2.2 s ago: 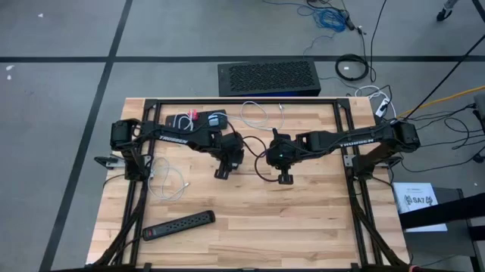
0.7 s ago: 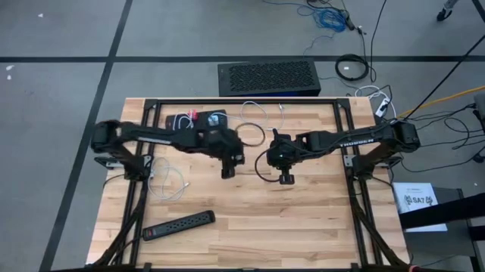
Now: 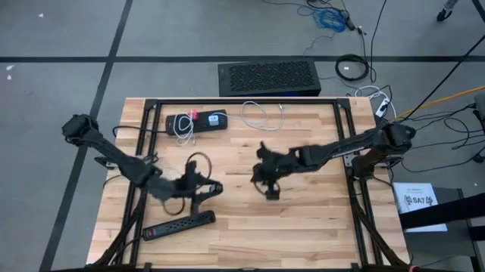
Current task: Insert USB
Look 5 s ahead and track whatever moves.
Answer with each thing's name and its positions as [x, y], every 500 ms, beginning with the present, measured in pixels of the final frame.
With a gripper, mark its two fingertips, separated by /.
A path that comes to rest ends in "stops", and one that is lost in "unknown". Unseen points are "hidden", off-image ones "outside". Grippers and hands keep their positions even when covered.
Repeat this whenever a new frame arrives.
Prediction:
robot's left gripper: [220, 182]/[221, 191] [204, 204]/[205, 213] [200, 211]/[201, 221] [205, 220]/[205, 230] [216, 215]/[216, 224] [221, 213]/[220, 223] [222, 215]/[220, 224] [218, 209]/[216, 223] [192, 218]/[192, 220] [171, 221]/[171, 221] [189, 213]/[189, 213]
robot's right gripper: [254, 178]/[254, 178] [225, 204]/[225, 204] [216, 213]/[215, 208] [218, 219]/[212, 212] [220, 220]/[213, 215] [221, 219]/[213, 214] [217, 217]/[213, 214] [215, 212]/[211, 208] [217, 209]/[212, 205] [220, 211]/[215, 208] [224, 219]/[218, 216]

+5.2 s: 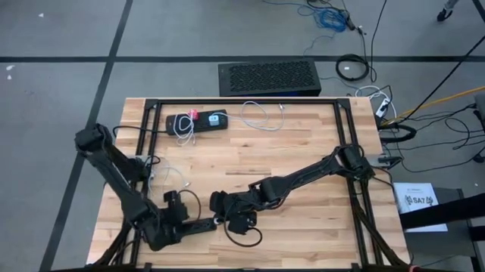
slim black power strip: [180, 229] [180, 228] [182, 225] [187, 222] [190, 221] [192, 220] [192, 220] [192, 220] [190, 223] stops
robot's left gripper: [188, 216]/[188, 216] [166, 232]/[166, 232] [175, 226]/[175, 226] [187, 222]/[187, 222] [189, 222]/[189, 222] [190, 222]/[190, 222] [192, 222]/[192, 222] [192, 222]/[192, 222] [193, 222]/[193, 223] [200, 222]/[200, 223] [200, 219]/[200, 219]
robot's right gripper: [222, 219]/[217, 217] [221, 221]/[216, 218] [221, 218]/[215, 216] [224, 214]/[219, 213] [229, 204]/[223, 205] [229, 204]/[224, 205] [224, 207]/[217, 208] [220, 203]/[212, 202] [223, 192]/[216, 187] [223, 213]/[222, 213] [210, 220]/[210, 220]

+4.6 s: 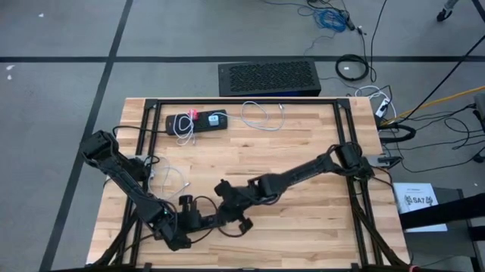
robot's left gripper: [200, 222]/[200, 222] [200, 218]/[200, 218] [197, 216]/[197, 216] [192, 220]/[192, 221] [191, 225]/[191, 225] [191, 227]/[191, 227] [191, 227]/[191, 227] [192, 228]/[192, 228] [192, 228]/[192, 228] [193, 229]/[193, 229] [193, 216]/[193, 216]
robot's right gripper: [221, 215]/[221, 214] [209, 220]/[209, 220] [208, 223]/[208, 223] [208, 219]/[208, 219] [208, 217]/[208, 217] [207, 213]/[207, 213] [206, 214]/[206, 214] [209, 216]/[209, 216] [214, 216]/[214, 216] [213, 215]/[213, 214] [213, 198]/[212, 195]

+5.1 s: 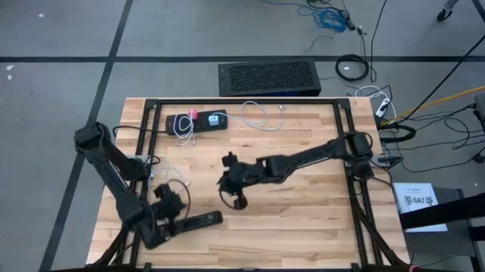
white USB cable: [167, 181] [167, 181] [189, 174] [205, 170] [208, 170] [208, 170] [210, 169] [219, 169] [227, 165] [229, 154] [230, 151]
robot's left gripper: [189, 208]/[189, 208] [169, 186]/[170, 187] [187, 182]/[187, 183] [203, 169]/[203, 169] [182, 174]/[183, 175] [174, 167]/[179, 172] [177, 173]/[179, 175] [185, 166]/[185, 166] [198, 149]/[198, 149] [211, 134]/[211, 134] [212, 132]/[212, 132]
robot's right gripper: [217, 191]/[216, 186] [231, 171]/[229, 165] [237, 171]/[235, 165] [245, 172]/[243, 166] [246, 177]/[244, 172] [246, 177]/[244, 172] [248, 177]/[246, 172] [255, 174]/[254, 170] [255, 167]/[255, 167] [225, 159]/[227, 155] [214, 149]/[218, 142]

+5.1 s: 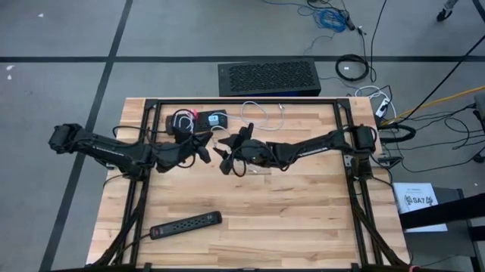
white USB cable: [230, 150] [231, 153] [233, 154] [238, 160] [241, 163] [241, 163] [242, 164] [242, 164] [242, 164] [242, 161] [242, 158]
robot's left gripper: [212, 132]/[212, 132] [214, 134]/[214, 134] [212, 145]/[213, 146] [213, 167]/[212, 168] [224, 174]/[221, 181] [223, 175]/[219, 180] [226, 172]/[223, 177] [231, 172]/[228, 176] [231, 175]/[229, 178] [232, 170]/[232, 170] [228, 159]/[228, 159]
robot's right gripper: [214, 148]/[218, 141] [213, 145]/[213, 145] [218, 156]/[218, 156] [222, 168]/[222, 168] [223, 176]/[223, 176] [224, 178]/[224, 178] [224, 178]/[224, 178] [225, 180]/[225, 180] [226, 180]/[226, 180] [227, 178]/[227, 178] [238, 167]/[237, 162]

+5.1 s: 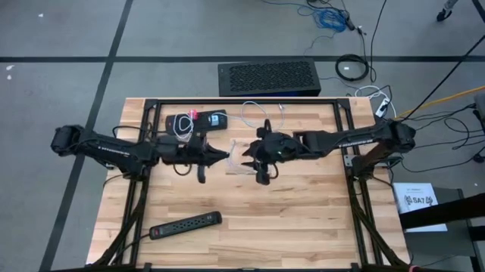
white USB cable: [242, 157] [240, 153] [238, 149] [235, 151] [234, 158] [228, 171] [222, 178] stops
robot's left gripper: [228, 156]/[228, 156] [227, 148]/[227, 148] [227, 152]/[227, 152] [221, 155]/[222, 157] [202, 173]/[202, 177] [190, 217]/[190, 217] [187, 223]/[187, 223] [190, 219]/[190, 220] [196, 219]/[196, 219] [191, 229]/[191, 229] [191, 229]/[191, 229]
robot's right gripper: [242, 165]/[242, 158] [226, 157]/[231, 149] [223, 155]/[223, 155] [222, 162]/[222, 162] [221, 176]/[221, 176] [214, 200]/[214, 200] [208, 213]/[208, 213] [208, 214]/[208, 214] [208, 214]/[208, 214] [204, 218]/[204, 218] [205, 221]/[205, 221]

